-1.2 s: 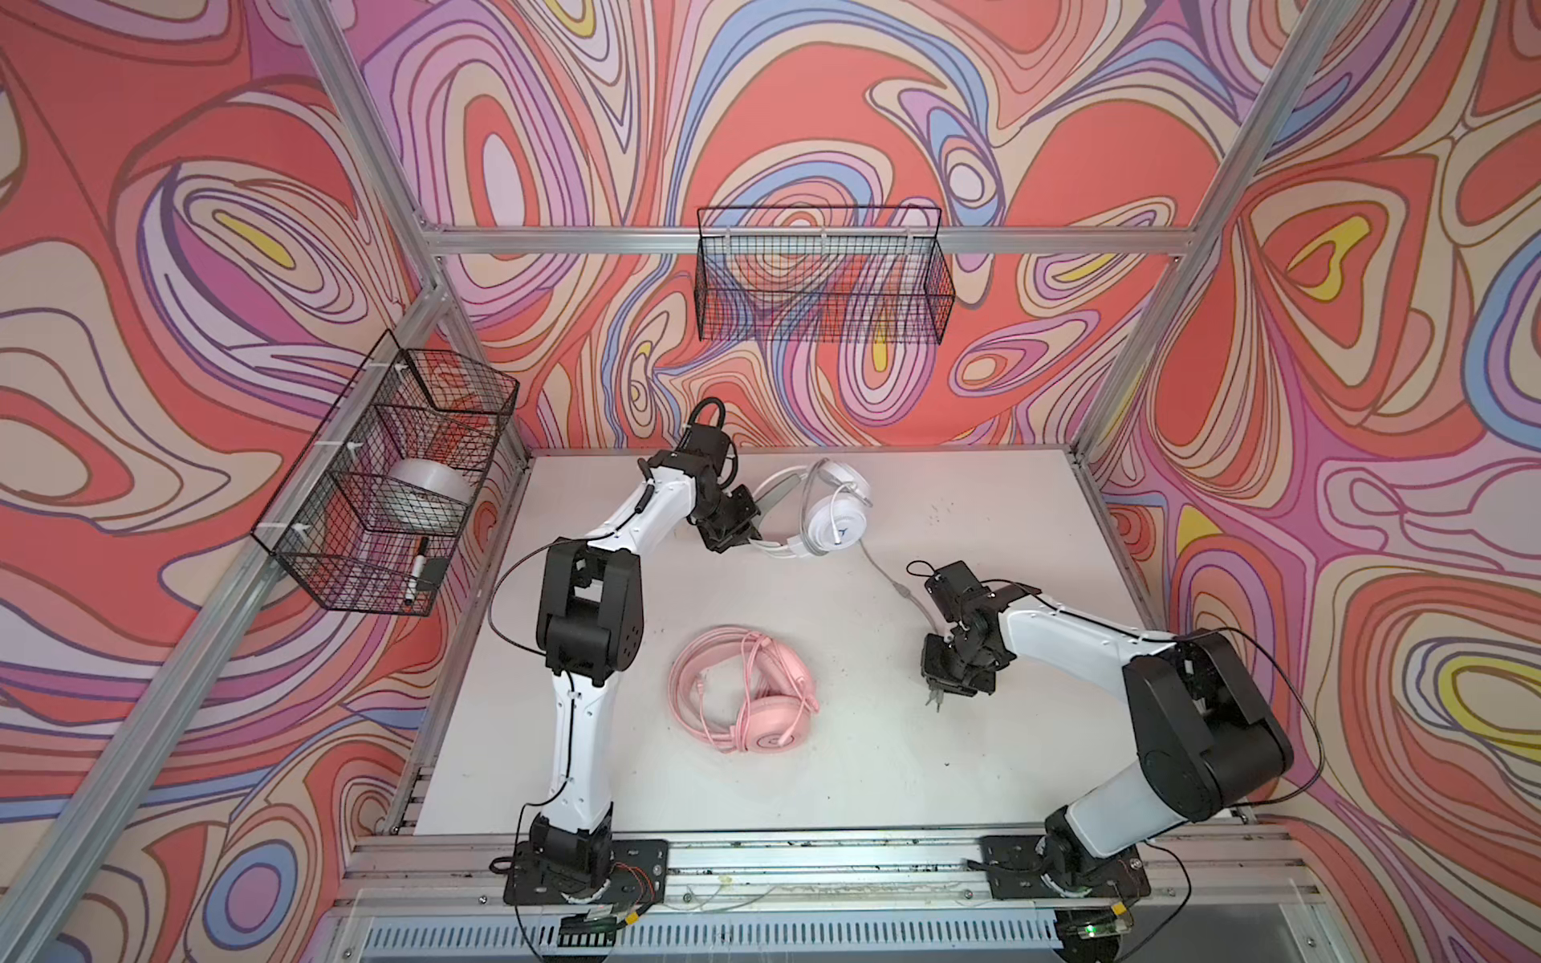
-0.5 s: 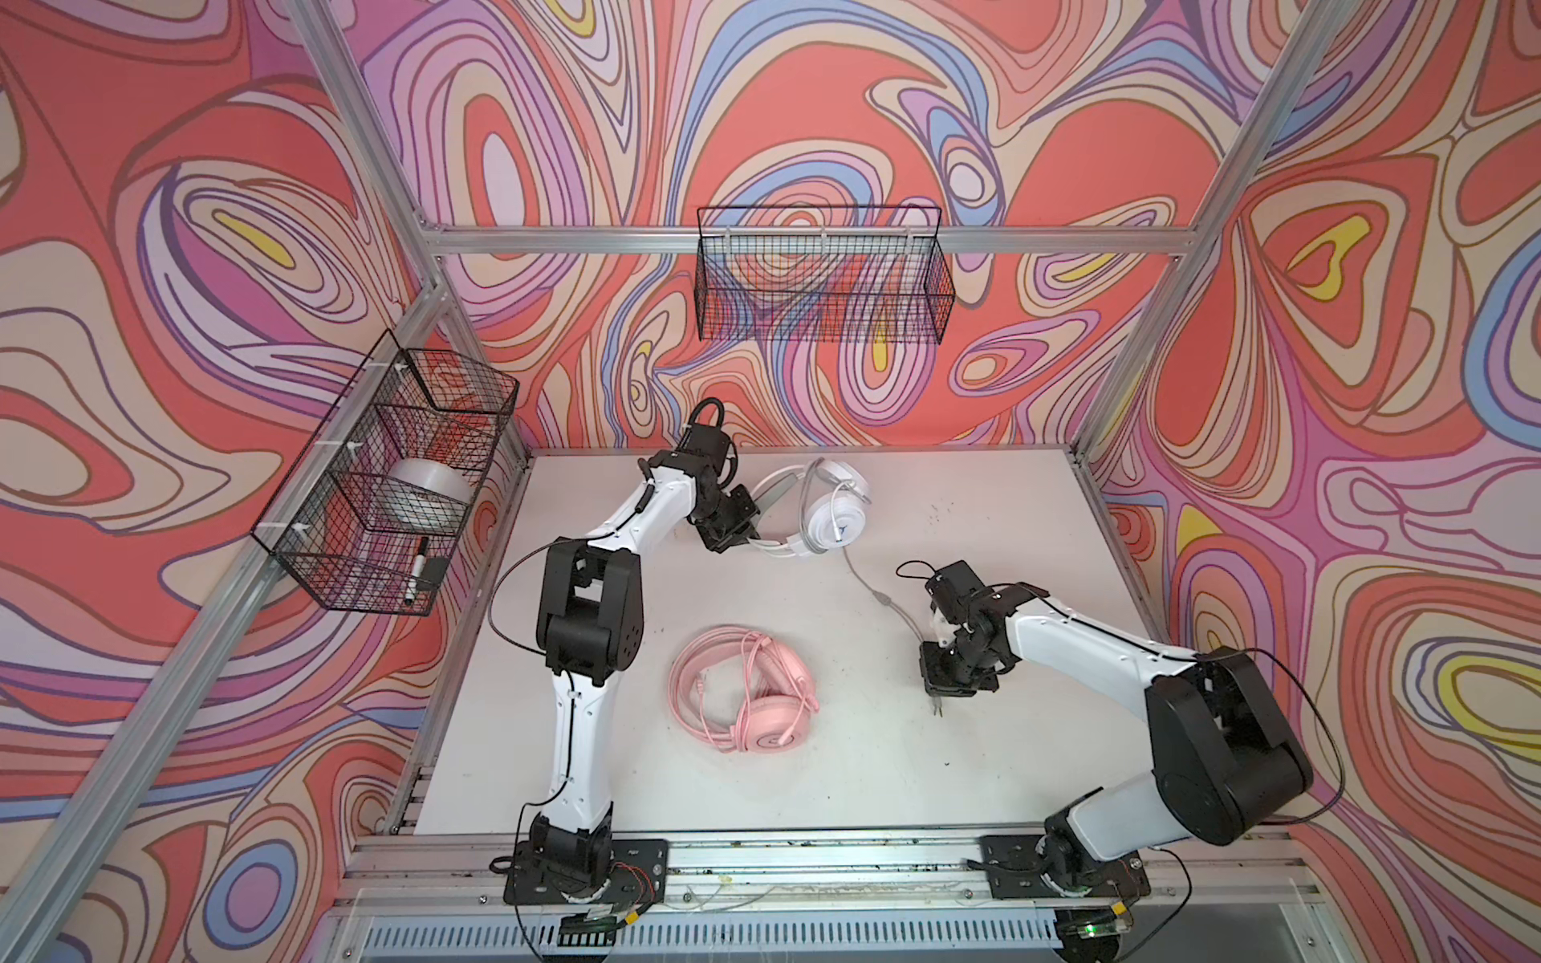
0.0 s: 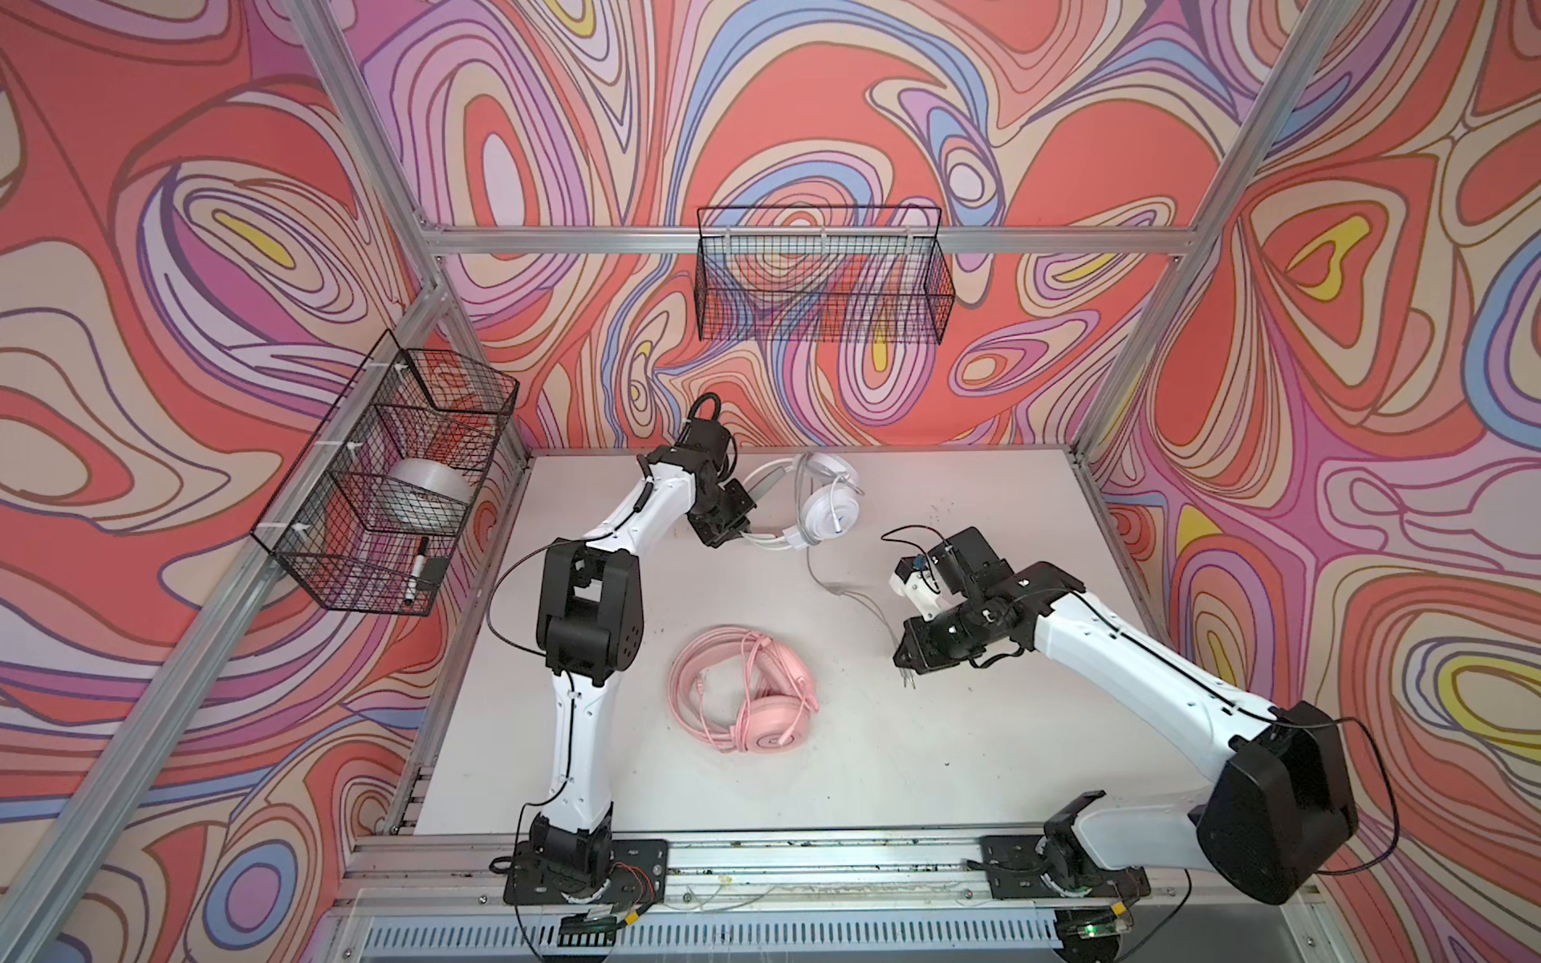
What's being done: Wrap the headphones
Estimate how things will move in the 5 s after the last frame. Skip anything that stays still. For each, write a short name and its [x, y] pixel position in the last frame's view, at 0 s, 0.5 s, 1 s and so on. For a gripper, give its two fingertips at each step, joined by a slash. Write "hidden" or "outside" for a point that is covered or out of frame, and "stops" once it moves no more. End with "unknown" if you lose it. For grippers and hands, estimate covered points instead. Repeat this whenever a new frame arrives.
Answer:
white headphones: [807, 501] [799, 515] [796, 529] [801, 536] [811, 542] stops
robot's left gripper: [747, 533]/[749, 531] [735, 540]/[737, 539] [726, 544]/[729, 542] [732, 541]/[735, 541] [745, 544]/[747, 543] [753, 545]/[755, 544] [755, 544]/[757, 543] [754, 546]/[757, 545] [750, 550]/[752, 549] [749, 553]/[751, 552] [745, 566]/[755, 561]
robot's right gripper: [897, 661]/[901, 661] [877, 631]/[880, 629] [865, 575]/[868, 572] [889, 497]/[891, 496] [882, 502]/[885, 501] [874, 532]/[876, 532] [870, 545]/[881, 545] [883, 533]/[904, 534] [912, 528]/[964, 528] [922, 583]/[975, 589] [927, 579]/[981, 584]

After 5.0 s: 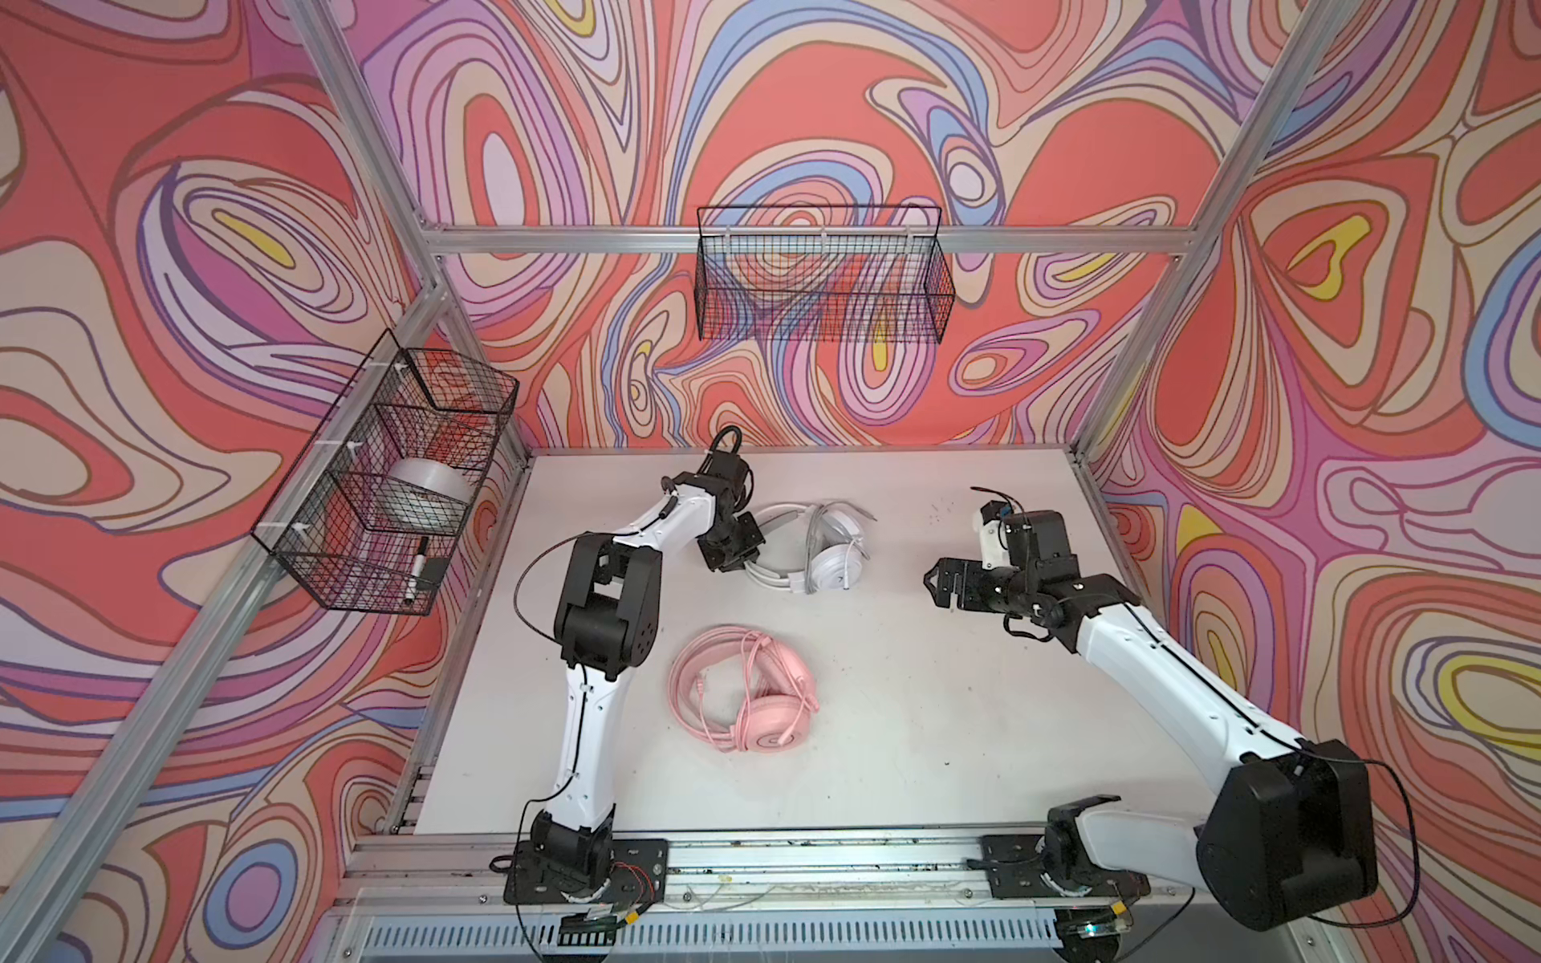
robot's left gripper: [745, 566]/[755, 561] [736, 572]/[772, 551] [728, 567]/[774, 542] [697, 513]/[753, 496] [599, 519]/[667, 510] [556, 593]/[620, 575] [560, 593]/[622, 579] [562, 594]/[622, 581] [582, 588]/[639, 581] stops
robot's right gripper: [927, 579]/[981, 584] [929, 579]/[983, 583] [932, 576]/[986, 579] [939, 559]/[996, 559] [975, 509]/[1039, 513] [991, 551]/[1051, 563] [979, 551]/[1038, 559] stops

